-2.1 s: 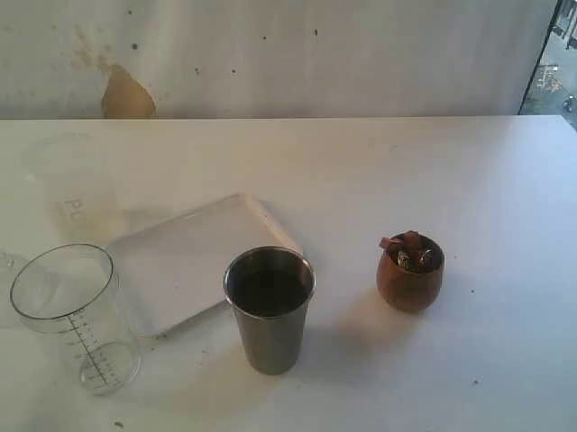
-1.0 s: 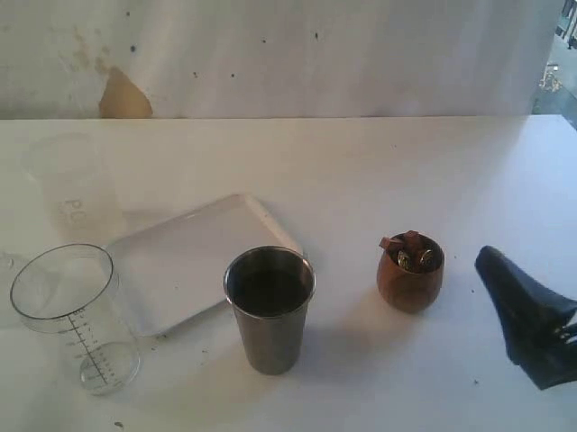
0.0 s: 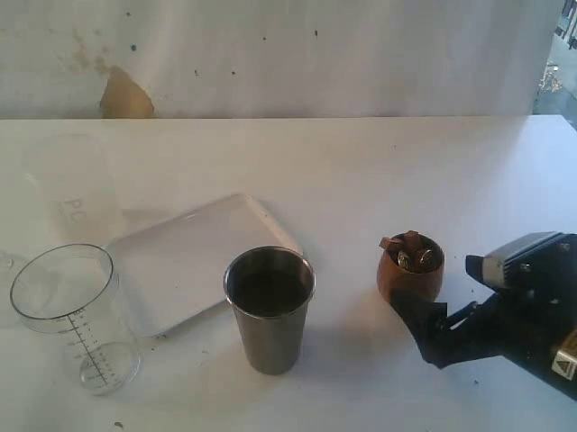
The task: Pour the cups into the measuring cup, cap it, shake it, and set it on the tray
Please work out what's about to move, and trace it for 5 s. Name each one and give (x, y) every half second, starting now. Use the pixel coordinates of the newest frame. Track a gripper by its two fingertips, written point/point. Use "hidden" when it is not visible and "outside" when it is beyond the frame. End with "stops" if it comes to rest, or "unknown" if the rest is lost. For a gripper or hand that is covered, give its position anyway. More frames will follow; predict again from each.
brown wooden cup: (410, 273) (410, 273) (410, 273) (413, 270) (415, 255) (307, 199) (126, 146) (110, 173) (96, 158) hidden hidden
brown blocks and gold coins: (409, 254) (409, 254) (409, 254) (412, 250) (416, 235) (304, 178) (115, 124) (87, 174) (65, 169) (70, 235) (112, 367)
robot's right gripper: (395, 297)/(464, 265) (382, 287)/(447, 257) (371, 286)/(432, 259) (375, 278)/(421, 256) (372, 275)/(416, 257) (321, 143)/(374, 121) (92, 177)/(147, 123) (93, 207)/(126, 138) (76, 197)/(104, 125) (80, 219)/(79, 141) (80, 222)/(61, 144)

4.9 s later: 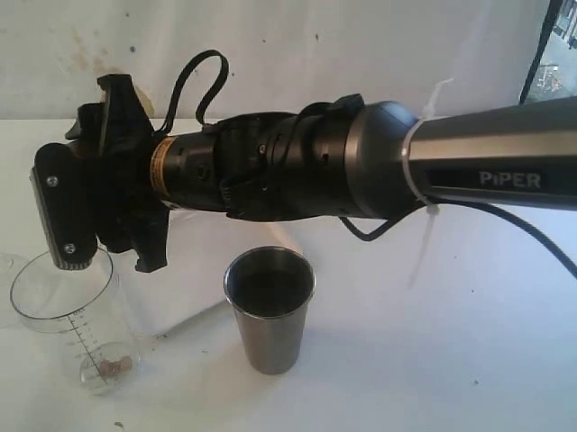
brown wooden cup: hidden (63, 189) (59, 193) (48, 213) (42, 224) (48, 229) (42, 221) (40, 216) (40, 99) (29, 200) hidden
brown blocks and gold coins: (112, 367) (112, 367) (104, 365) (104, 365) (104, 365) (102, 363) (98, 361) stops
robot's right gripper: (85, 217)/(70, 140) (86, 229)/(49, 157) (93, 226)/(46, 160) (86, 230)/(21, 175) (79, 225)/(3, 182) (82, 228)/(2, 194) (76, 213)/outside (75, 217)/outside (63, 155)/(23, 69) (70, 192)/outside (64, 192)/(25, 112)

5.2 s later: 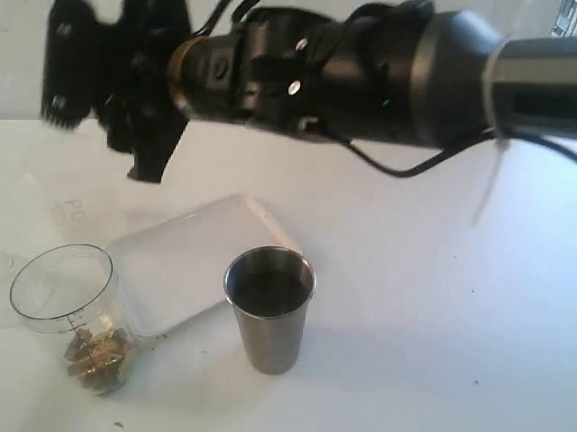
brown wooden cup: hidden hidden (350, 105) (323, 162) (325, 175) (326, 184) stops
robot's right gripper: (112, 112)/(132, 33) (306, 39)/(360, 15) (305, 152)/(343, 132) (291, 176)/(326, 154) (296, 174)/(334, 156) (299, 126)/(341, 110) (259, 17)/outside (278, 206)/(322, 153) (271, 278)/(318, 204) (276, 301)/(323, 230) (277, 346)/(317, 273)

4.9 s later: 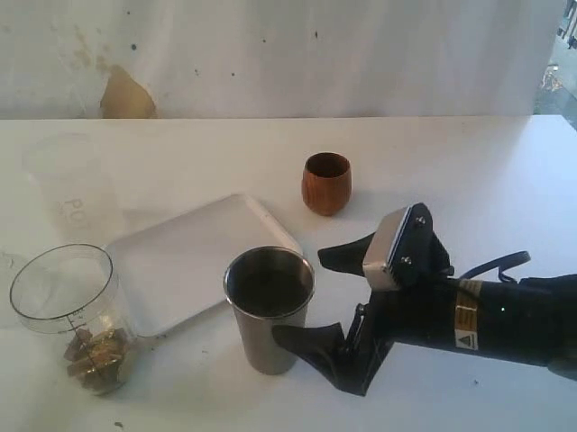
stainless steel cup: (270, 308) (270, 308) (270, 305) (270, 301) (270, 296) (270, 296) (270, 292) (270, 291) (268, 288) (270, 282) (273, 275)
robot's right gripper: (275, 331)/(318, 258) (269, 349)/(309, 278) (260, 332)/(299, 264) (258, 322)/(297, 255) (241, 331)/(277, 257) (242, 322)/(281, 252) (239, 334)/(276, 265) (234, 325)/(270, 259) (231, 320)/(270, 263) (230, 314)/(269, 259) (236, 301)/(266, 262)

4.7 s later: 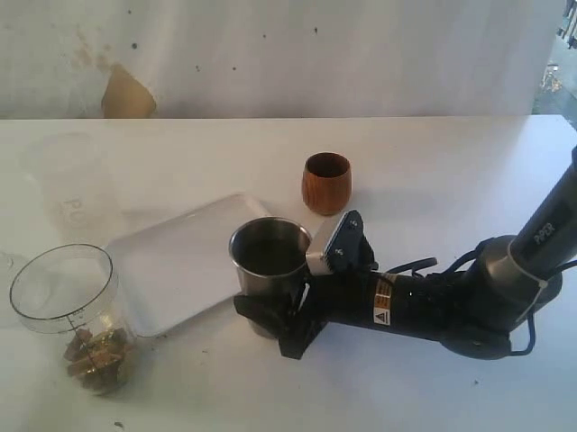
stainless steel cup: (272, 276) (274, 274) (252, 237) (216, 201) (163, 188) (142, 189) (126, 187) (111, 181) (105, 171) (101, 160) (94, 164)
robot's right gripper: (235, 303)/(265, 263) (236, 301)/(266, 262) (234, 275)/(266, 235) (172, 231)/(210, 189) (132, 207)/(174, 166) (115, 221)/(154, 176) (101, 222)/(141, 177) (84, 218)/(122, 167) (96, 214)/(125, 154) (85, 188)/(113, 127) (81, 202)/(107, 139)

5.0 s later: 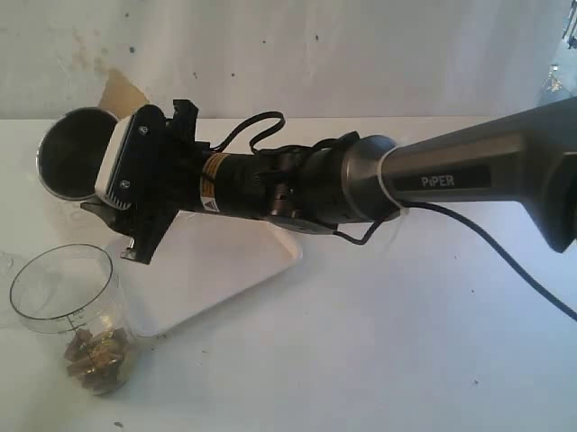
stainless steel cup: (94, 164) (85, 168) (80, 174) (72, 183) (70, 188) (70, 190) (70, 192) (67, 188) (67, 190) (64, 193) (61, 191)
brown blocks and gold coins: (97, 360) (97, 360) (97, 360) (97, 360) (97, 360) (97, 359) (97, 357) (97, 355) (97, 353) (96, 351) (94, 349)
robot's right gripper: (81, 202)/(107, 139) (80, 208)/(101, 143) (82, 212)/(96, 145) (73, 219)/(81, 148) (75, 219)/(78, 148) (77, 219)/(77, 148) (78, 218)/(75, 148) (76, 213)/(71, 142) (77, 212)/(70, 141) (75, 214)/(61, 144) (75, 213)/(61, 143)

